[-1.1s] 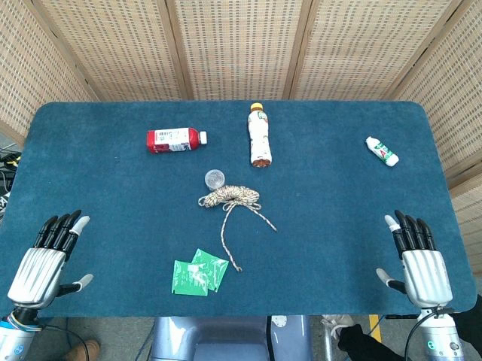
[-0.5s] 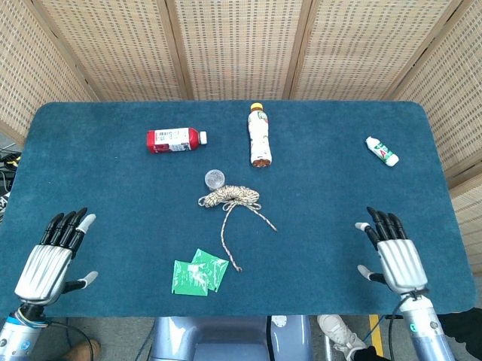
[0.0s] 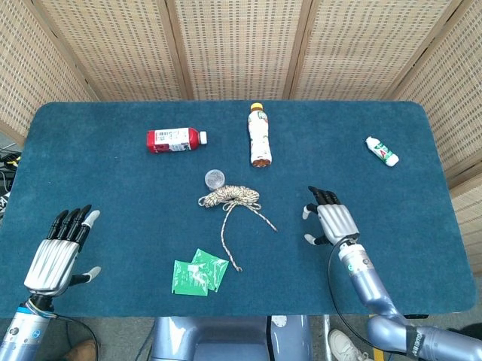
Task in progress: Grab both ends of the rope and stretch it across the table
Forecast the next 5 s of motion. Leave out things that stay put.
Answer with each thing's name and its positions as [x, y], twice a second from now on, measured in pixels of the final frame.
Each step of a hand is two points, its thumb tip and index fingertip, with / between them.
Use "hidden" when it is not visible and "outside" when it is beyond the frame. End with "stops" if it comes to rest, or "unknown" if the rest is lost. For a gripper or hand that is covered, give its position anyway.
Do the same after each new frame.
left robot hand: [99, 269]/[98, 212] [101, 268]/[101, 212] [102, 268]/[102, 212] [102, 267]/[102, 211] [103, 269]/[103, 212] [110, 267]/[114, 212] [143, 258]/[163, 209] [202, 255]/[217, 237] [228, 257]/[237, 248] [234, 261]/[242, 253] [233, 260]/[242, 252]
right robot hand: [306, 236]/[304, 216] [285, 231]/[285, 218] [274, 231]/[273, 220] [272, 231]/[270, 221] [274, 229]/[273, 221] [276, 225]/[275, 218] [279, 218]/[278, 211] [279, 217]/[278, 210] [280, 218]/[278, 210] [281, 218]/[280, 211] [283, 218]/[283, 210]

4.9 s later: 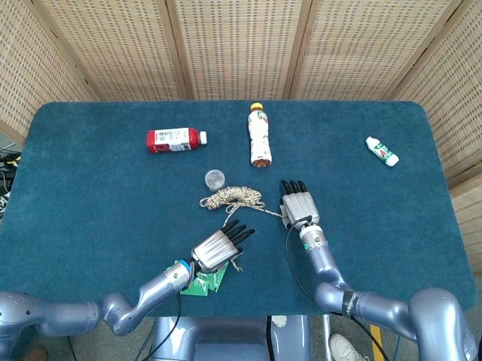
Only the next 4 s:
coiled beige rope: [235, 204] [236, 204] [236, 204] [236, 204] [236, 204] [235, 202] [225, 203] [229, 205] [228, 209]
green sachet with white label: [190, 278] [193, 279] [206, 289] [209, 285] stops
left robot hand: [233, 261]/[241, 253] [235, 256]/[245, 249] [232, 251]/[243, 242] [233, 252]/[244, 244] [233, 251]/[242, 243] [222, 242]/[232, 233] [163, 215]/[171, 205] [115, 205]/[121, 191] [115, 207]/[122, 190]
right robot hand: [283, 218]/[282, 211] [284, 217]/[283, 210] [285, 217]/[283, 210] [284, 217]/[283, 210] [283, 218]/[282, 211] [283, 216]/[282, 208] [297, 203]/[296, 196] [326, 201]/[325, 193] [330, 205]/[328, 196]

